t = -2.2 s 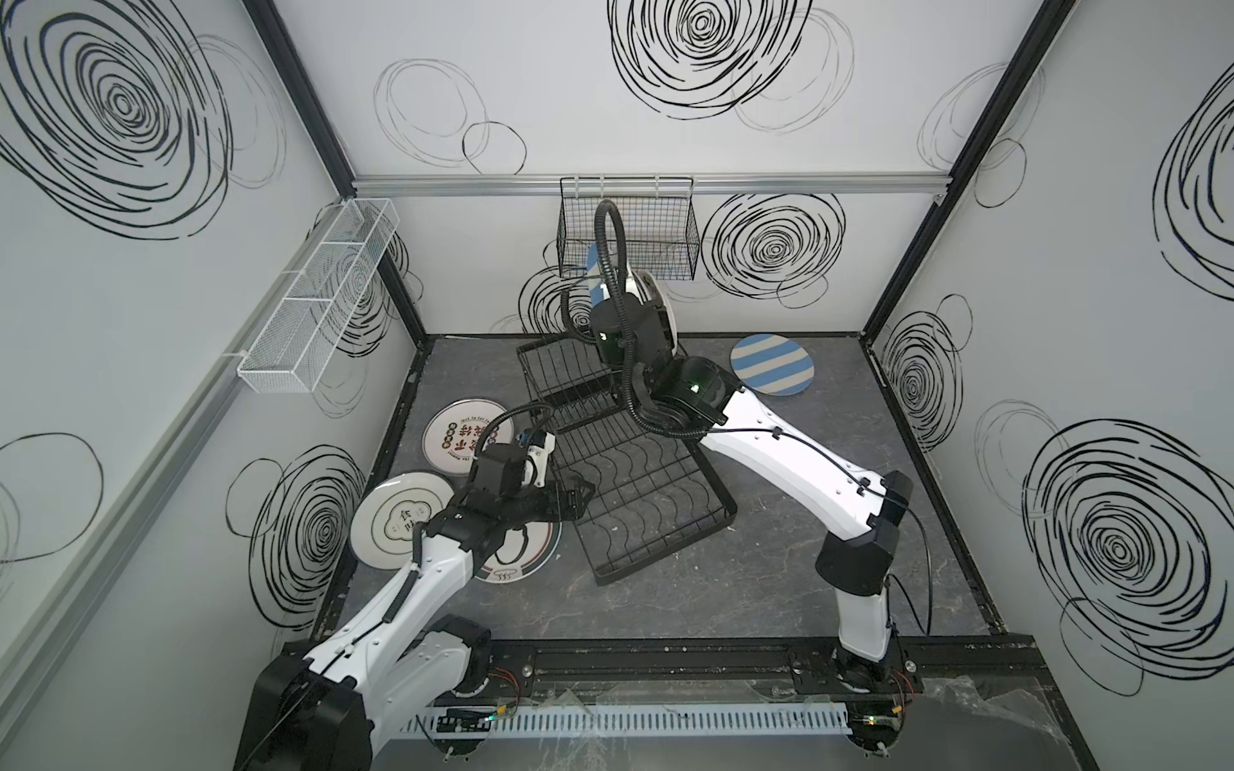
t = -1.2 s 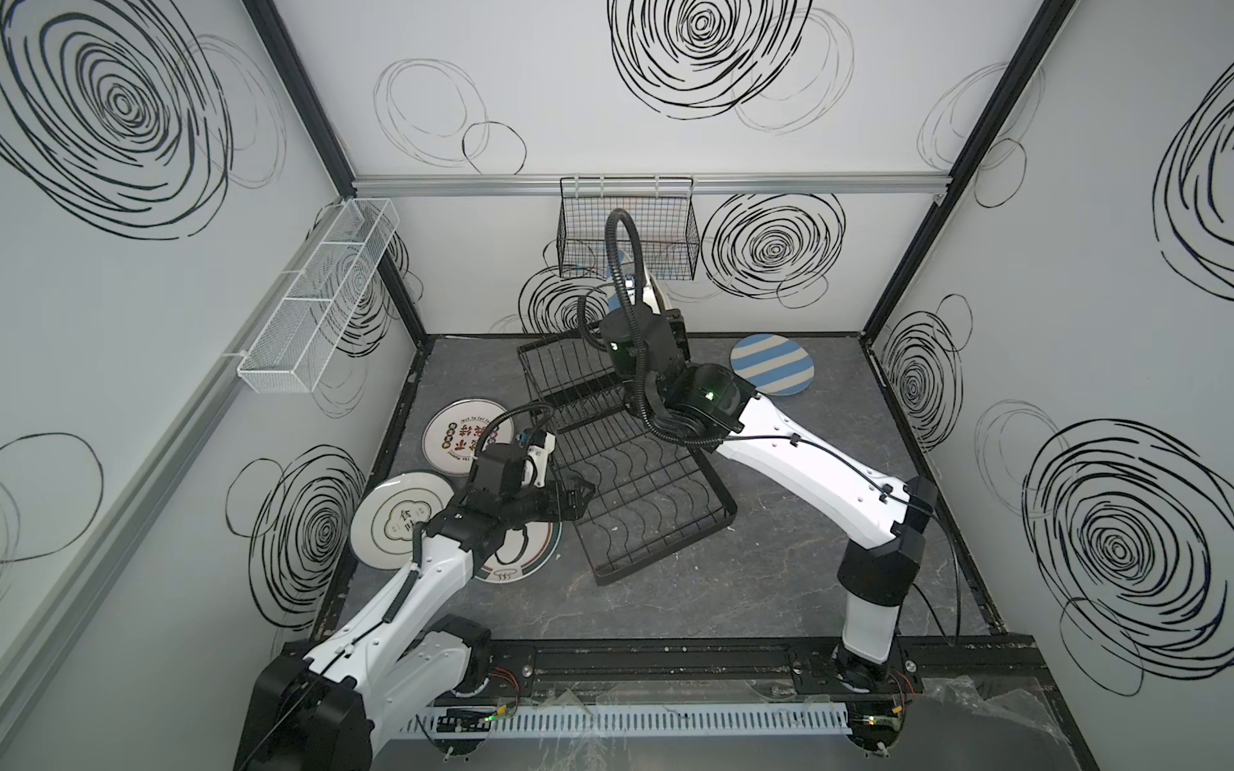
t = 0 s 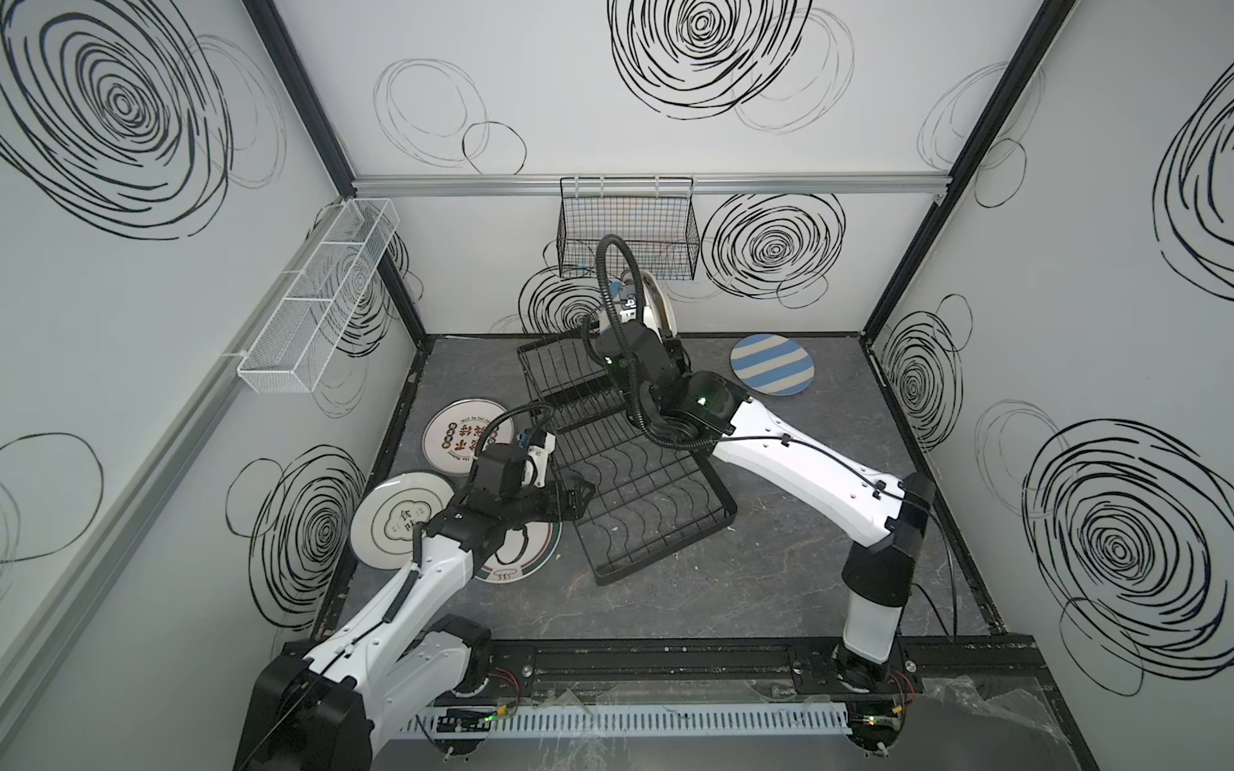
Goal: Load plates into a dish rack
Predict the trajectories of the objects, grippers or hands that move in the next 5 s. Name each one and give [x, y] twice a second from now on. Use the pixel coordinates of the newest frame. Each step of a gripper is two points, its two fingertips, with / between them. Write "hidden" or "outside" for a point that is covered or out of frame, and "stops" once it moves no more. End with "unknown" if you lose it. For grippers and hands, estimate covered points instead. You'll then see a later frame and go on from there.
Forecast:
black wire dish rack: [625, 451] [625, 451] [625, 451] [625, 451] [625, 451] [625, 451] [625, 451] [631, 449] [638, 446] [643, 445] [649, 445]
blue striped plate: [771, 364] [771, 364] [771, 364] [771, 364] [771, 364] [771, 364] [770, 364] [769, 377] [768, 390] [763, 378] [755, 349]
robot's left gripper: [555, 489]/[594, 489] [555, 490]/[595, 490] [553, 490]/[592, 488] [551, 493]/[590, 488] [546, 492]/[586, 485] [541, 488]/[580, 480] [537, 486]/[576, 476] [542, 484]/[581, 476] [557, 478]/[596, 471] [573, 479]/[613, 477] [574, 472]/[613, 470]
robot's right gripper: [641, 330]/[651, 328] [662, 301]/[702, 297] [801, 396]/[829, 411] [796, 403]/[814, 425] [794, 384]/[807, 404] [797, 372]/[807, 389] [805, 386]/[805, 387] [807, 399]/[808, 400] [807, 404]/[807, 404] [815, 397]/[815, 398] [797, 363]/[797, 363]

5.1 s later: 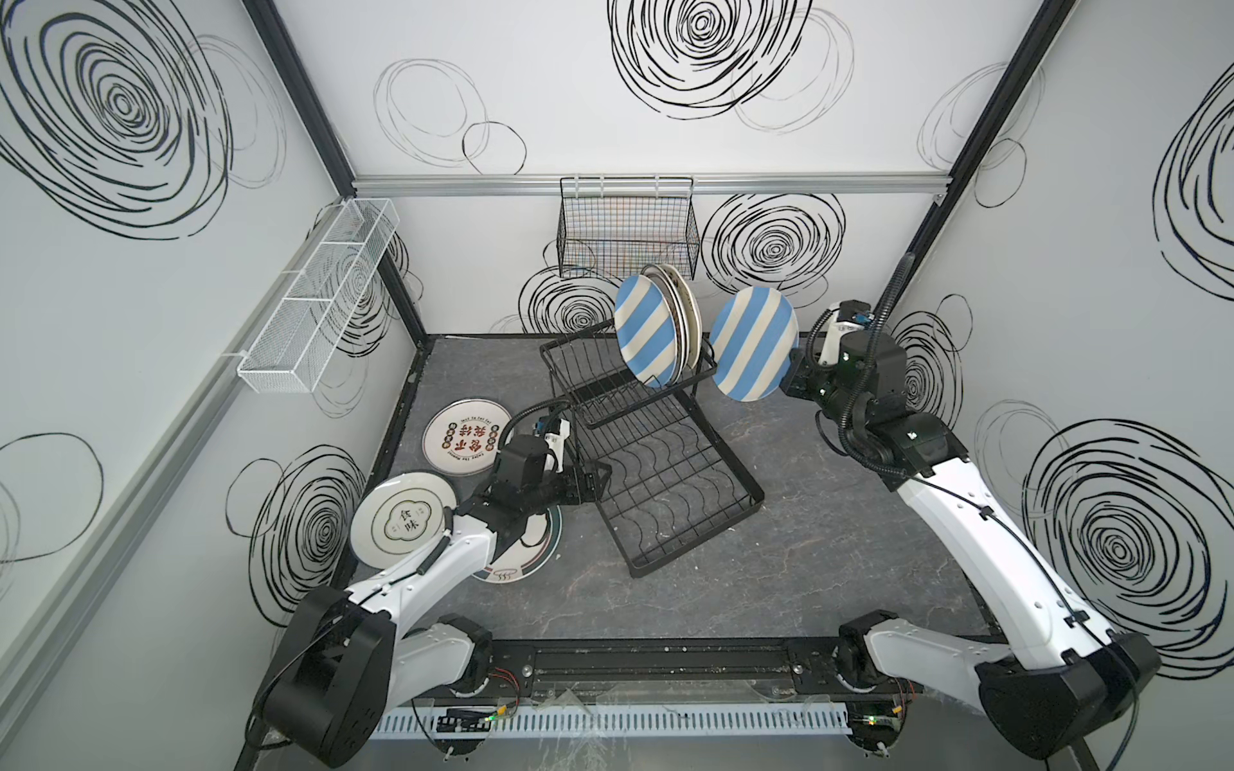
black wire dish rack: [650, 445] [650, 445] [650, 445] [650, 445] [650, 445] [650, 445] [650, 445] [652, 445] [659, 443] [663, 443] [679, 440]
blue striped plate: [754, 343] [733, 297] [681, 283] [657, 303] [643, 311] [637, 325] [632, 333] [630, 336] [631, 332] [635, 331] [649, 330]
robot's left gripper: [573, 471]/[611, 469] [568, 475]/[605, 471] [586, 485]/[624, 485] [586, 483]/[623, 483] [584, 483]/[621, 484] [583, 485]/[621, 486] [586, 487]/[623, 488] [589, 482]/[627, 486] [599, 484]/[637, 491] [595, 478]/[633, 484] [634, 487]/[672, 504]
robot's right gripper: [793, 353]/[794, 353] [794, 290]/[796, 290] [729, 292]/[730, 292] [702, 309]/[703, 308] [686, 313]/[687, 313] [679, 320]/[681, 320] [671, 328]/[672, 327] [663, 329]/[673, 326] [653, 332]/[681, 322] [635, 321]/[667, 309] [675, 345]/[710, 330]

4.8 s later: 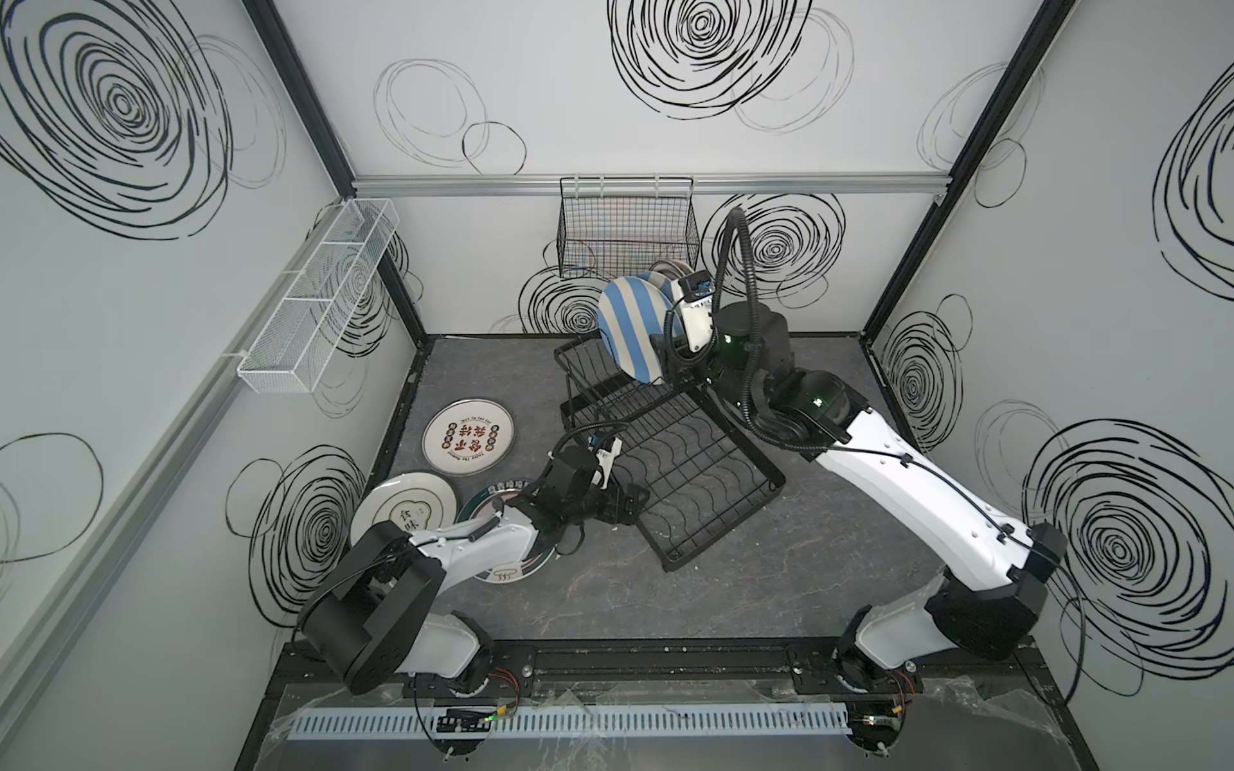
black wire dish rack: [669, 441] [694, 438] stops
blue striped plate: [638, 330] [665, 332] stops
green-rimmed plate: [509, 532] [509, 532] [509, 532] [509, 532] [509, 532] [518, 531] [549, 499] [596, 422] [683, 299] [692, 308] [684, 317]
robot's left gripper: [612, 484]/[650, 495] [638, 476]/[677, 492] [488, 500]/[529, 479] [464, 493]/[497, 463] [467, 486]/[499, 458] [465, 480]/[499, 453] [461, 473]/[495, 447] [457, 484]/[491, 455] [458, 496]/[495, 466] [452, 514]/[490, 484] [457, 512]/[495, 482]
robot's right gripper: [652, 338]/[685, 323] [691, 364]/[726, 349] [572, 545]/[600, 527] [554, 523]/[582, 515] [541, 524]/[562, 518] [549, 513]/[551, 513] [591, 492]/[594, 491] [648, 412]/[650, 411] [735, 301]/[738, 300] [738, 308]/[742, 307] [731, 314]/[735, 313]

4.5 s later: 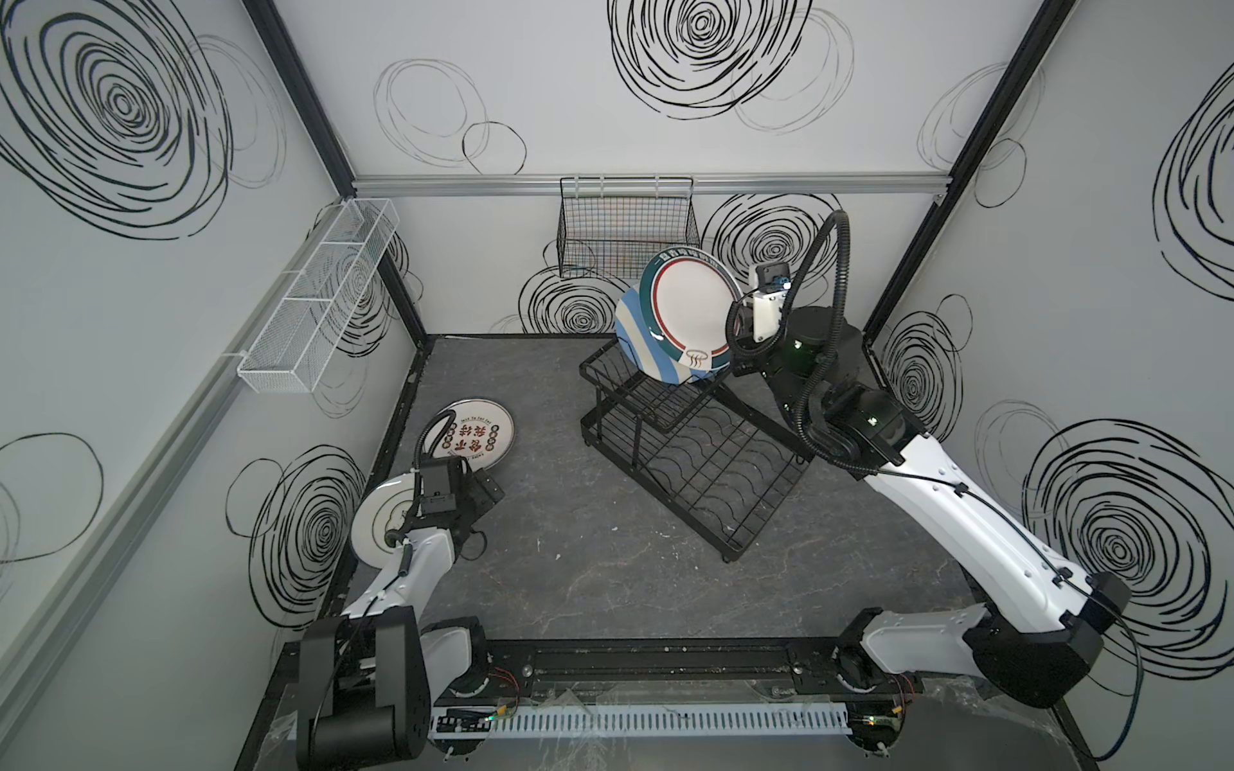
green-rimmed plate: [692, 308] [684, 317] [676, 326] [668, 334] [661, 339] [662, 337] [663, 335] [663, 334] [660, 340] stops
white plate with black emblem: [405, 520] [423, 521] [442, 522] [460, 522] [473, 520] [478, 520] [482, 519] [487, 518] [495, 518] [502, 517] [511, 517]
robot's left gripper: [452, 514]/[490, 484] [457, 512]/[495, 482] [480, 508]/[518, 482] [503, 510]/[541, 487] [519, 510]/[557, 490] [527, 510]/[565, 492] [529, 510]/[568, 492] [528, 511]/[568, 492] [528, 512]/[567, 494] [532, 514]/[572, 498] [563, 493]/[605, 485]
robot's right gripper: [738, 308]/[742, 307] [731, 314]/[735, 313] [721, 323]/[724, 322] [706, 330]/[709, 328] [694, 337]/[697, 335] [694, 328]/[698, 327] [694, 325]/[698, 323] [697, 334]/[700, 333] [693, 342]/[696, 341] [672, 345]/[707, 331] [665, 366]/[704, 346]

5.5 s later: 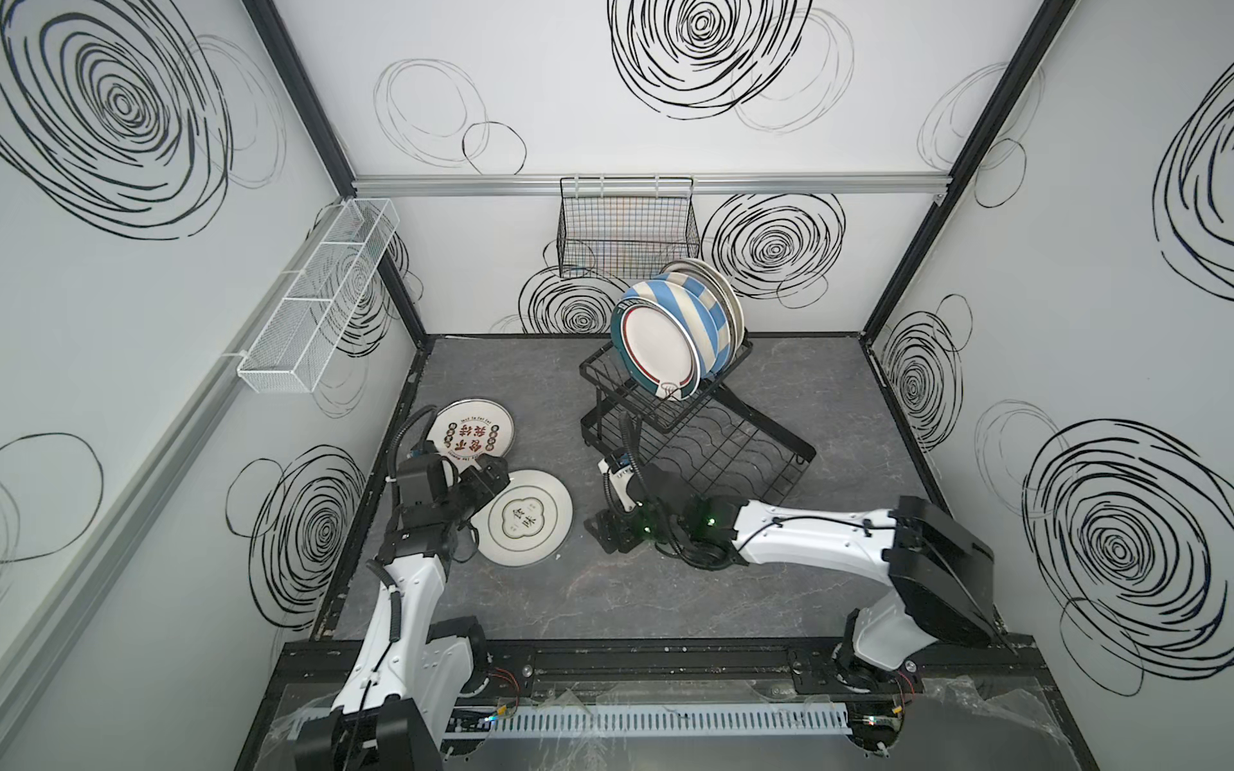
white plate with black emblem: [521, 517] [521, 517] [527, 514] [539, 511] [573, 472] [634, 372] [663, 316] [661, 333] [656, 342] stops
robot's left gripper: [471, 490]/[504, 461] [463, 480]/[495, 453] [465, 480]/[497, 454] [465, 480]/[497, 454] [461, 463]/[494, 438] [478, 443]/[516, 423] [494, 432]/[532, 414] stops
robot's right gripper: [586, 524]/[615, 507] [566, 522]/[593, 515] [555, 516]/[571, 512] [561, 507]/[562, 507] [610, 466]/[612, 465] [683, 367]/[685, 366] [707, 321]/[710, 320] [702, 332]/[705, 332] [694, 346]/[697, 345] stops

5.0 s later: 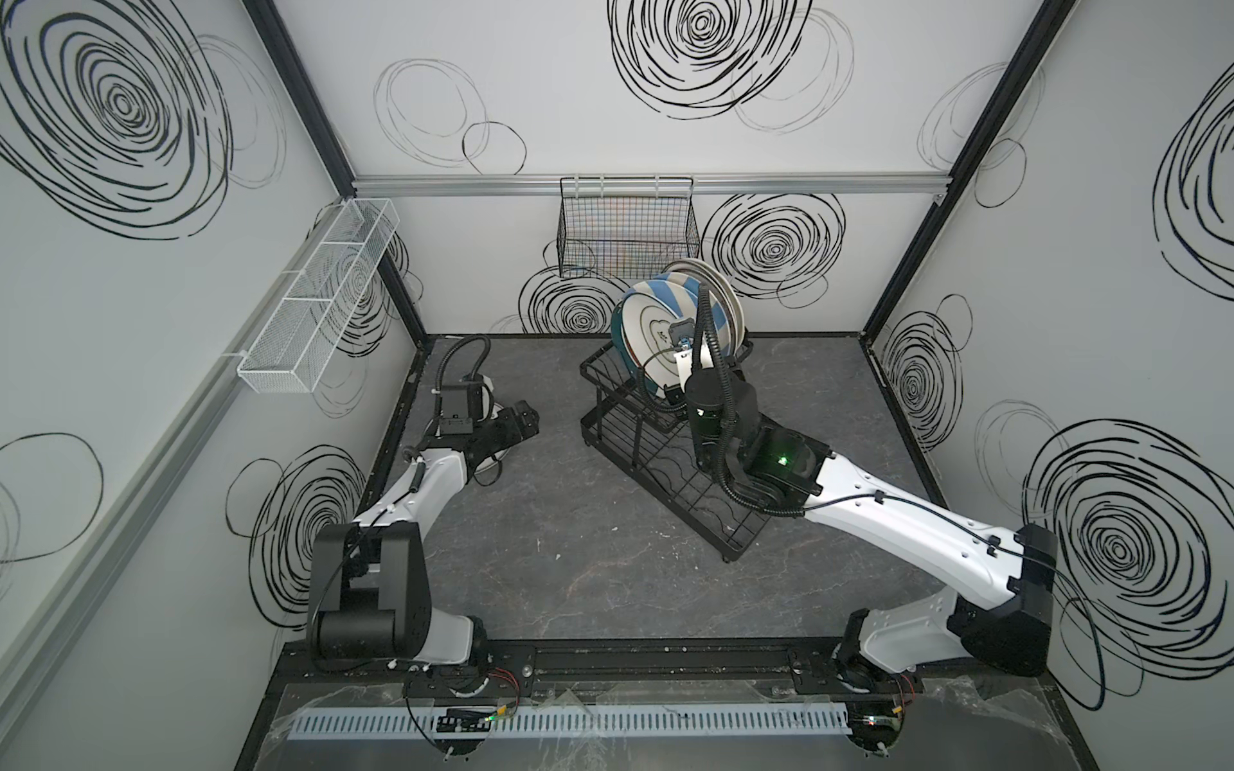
white plate with red characters: [469, 436] [469, 436] [469, 436] [469, 436] [472, 438] [511, 468] [542, 495] [540, 495] [540, 495] [536, 499] [561, 503]
robot's left gripper: [500, 433]/[537, 416] [499, 433]/[536, 416] [493, 436]/[531, 417] [494, 438]/[532, 419] [502, 452]/[540, 433] [534, 492]/[571, 474] [535, 504]/[571, 486] [501, 477]/[534, 457] [498, 476]/[529, 456] [495, 474]/[527, 454] [488, 474]/[520, 453]
robot's right gripper: [697, 348]/[700, 348] [686, 351]/[689, 350] [674, 352]/[677, 351] [652, 359]/[694, 341] [647, 375]/[689, 353] [616, 408]/[650, 388] [613, 509]/[639, 497] [577, 527]/[603, 528] [575, 509]/[594, 515] [577, 508]/[579, 509] [602, 513]/[604, 514]

